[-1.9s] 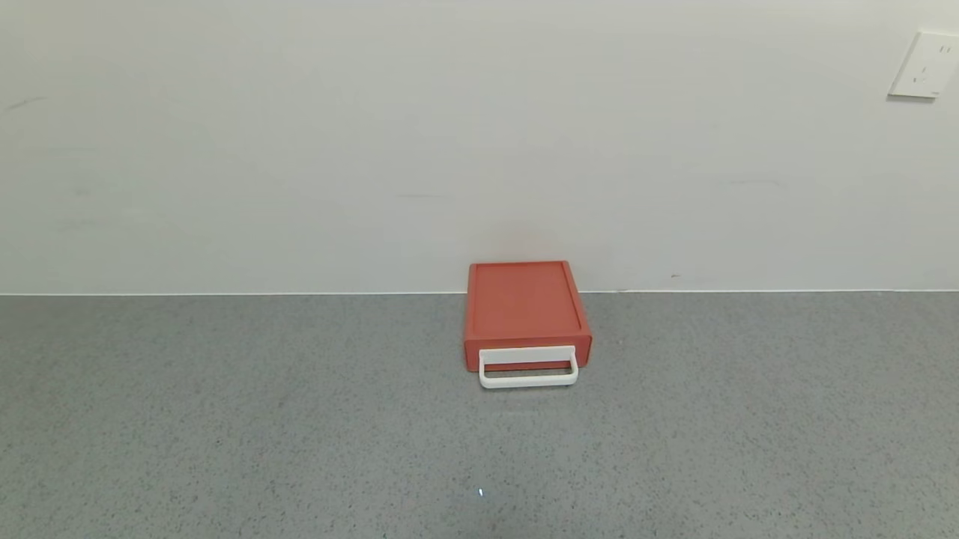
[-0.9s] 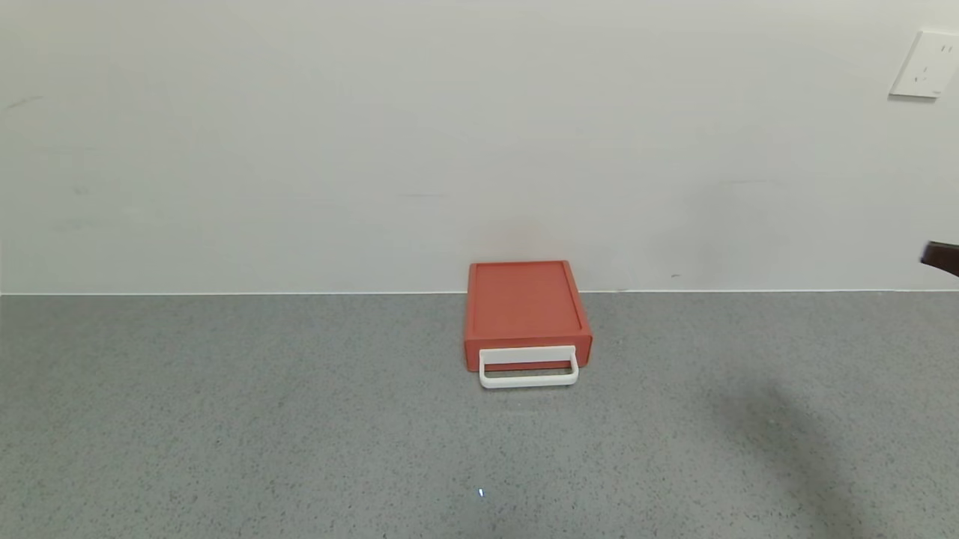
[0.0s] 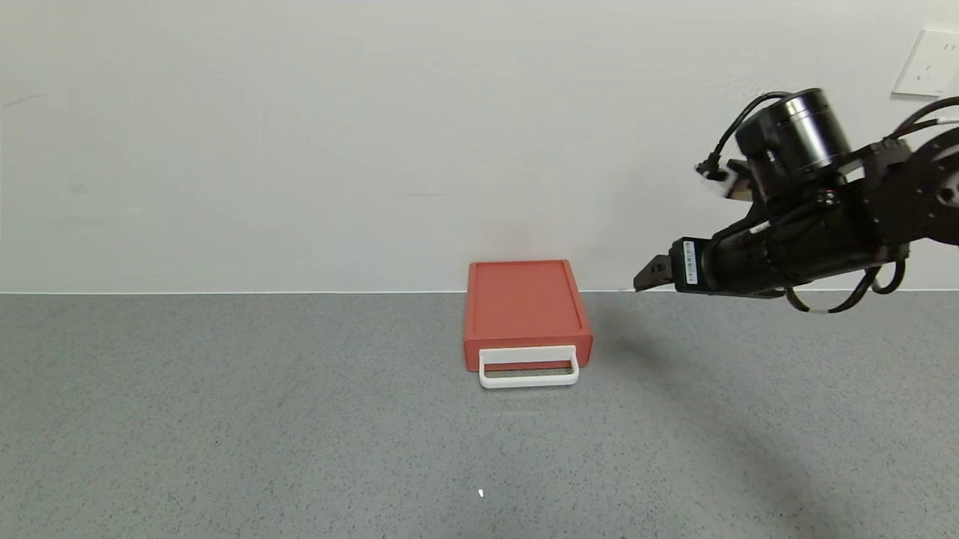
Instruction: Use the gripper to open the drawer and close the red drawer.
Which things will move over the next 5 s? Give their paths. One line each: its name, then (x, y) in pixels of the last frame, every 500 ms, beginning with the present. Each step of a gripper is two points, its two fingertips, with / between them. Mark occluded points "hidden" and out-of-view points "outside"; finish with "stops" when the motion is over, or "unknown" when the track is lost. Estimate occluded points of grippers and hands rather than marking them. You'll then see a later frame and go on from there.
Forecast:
robot's right gripper: (638, 287)/(710, 292) (596, 331)/(668, 339) (569, 355)/(635, 364) (565, 354)/(629, 365) (568, 360)/(631, 371) (567, 363)/(629, 373) (570, 366)/(633, 374) (573, 367)/(635, 373) (572, 371)/(633, 375) (573, 378)/(635, 381) (576, 391)/(640, 391)

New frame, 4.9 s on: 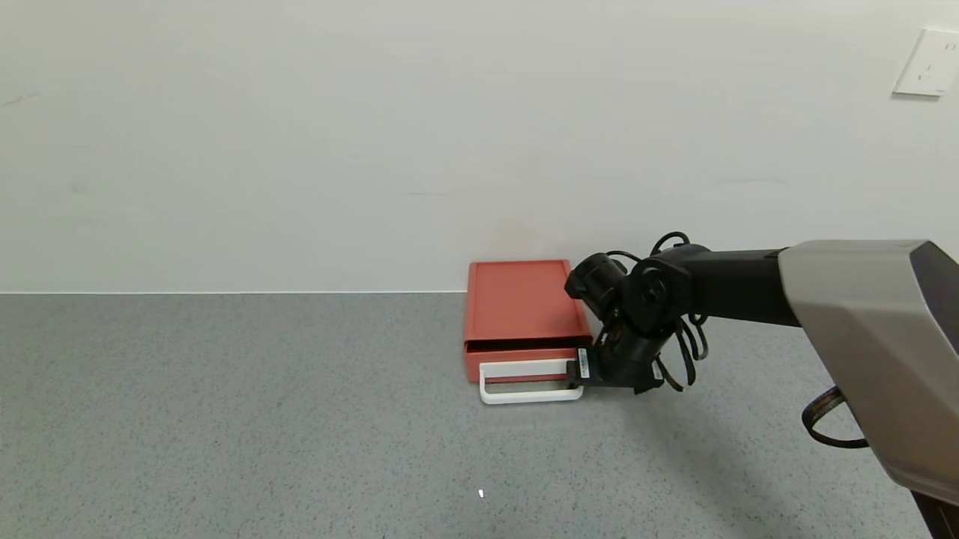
red drawer with white handle: (529, 340) (531, 350) (532, 361) (532, 368) (532, 377) (534, 385) (535, 392) stops
robot's right gripper: (576, 390)/(639, 390) (581, 402)/(646, 399) (584, 413)/(652, 408) (585, 424)/(654, 417) (588, 438)/(658, 429) (594, 449)/(667, 438) (597, 456)/(670, 444) (597, 456)/(671, 443) (595, 457)/(668, 445) stops

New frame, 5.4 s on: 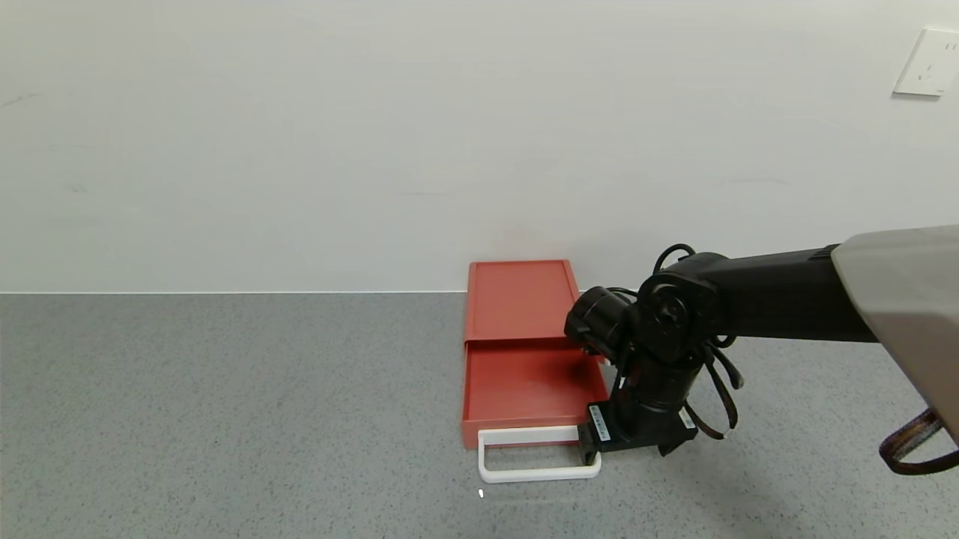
robot's right gripper: (592, 463)/(665, 450) (595, 469)/(669, 455) (595, 466)/(669, 453) (595, 448)/(672, 436) (609, 413)/(691, 401) (626, 371)/(712, 363) (620, 367)/(698, 355) (623, 370)/(702, 358) (624, 373)/(703, 360) (614, 378)/(693, 362) (572, 392)/(649, 370)

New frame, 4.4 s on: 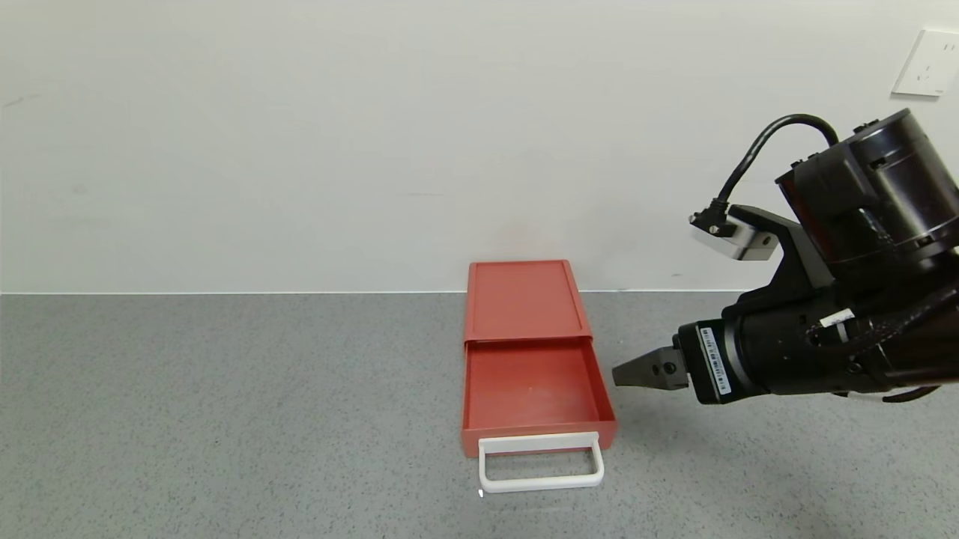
red drawer with white handle: (536, 406) (536, 406) (536, 406) (536, 406) (536, 406) (536, 406) (536, 406) (536, 406) (536, 398) (535, 387) (533, 376)
robot's right gripper: (619, 377)/(698, 362) (583, 386)/(660, 365) (558, 418)/(639, 401) (525, 432)/(605, 417) (512, 441)/(589, 428) (512, 444)/(588, 430) (514, 453)/(594, 439) (512, 458)/(590, 444) (511, 444)/(587, 433) (507, 425)/(580, 416) (506, 403)/(575, 396)

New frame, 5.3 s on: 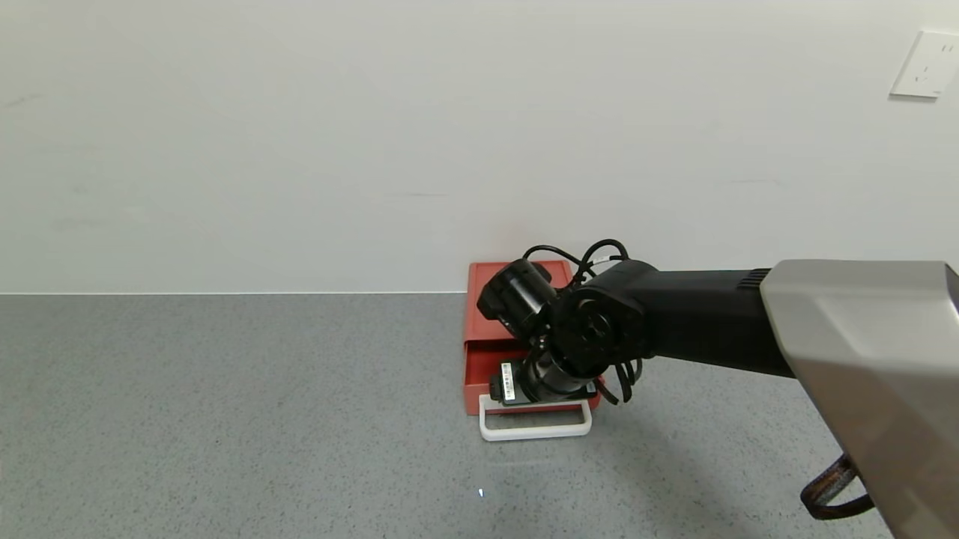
red drawer with white handle: (532, 367) (530, 353) (529, 343) (528, 337) (528, 330) stops
robot's right gripper: (504, 392)/(572, 386) (499, 378)/(564, 373) (498, 370)/(562, 365) (495, 362)/(557, 358) (495, 354)/(555, 350) (495, 350)/(555, 347) (493, 351)/(554, 346) (510, 342)/(580, 332) (636, 306)/(718, 292) outside outside

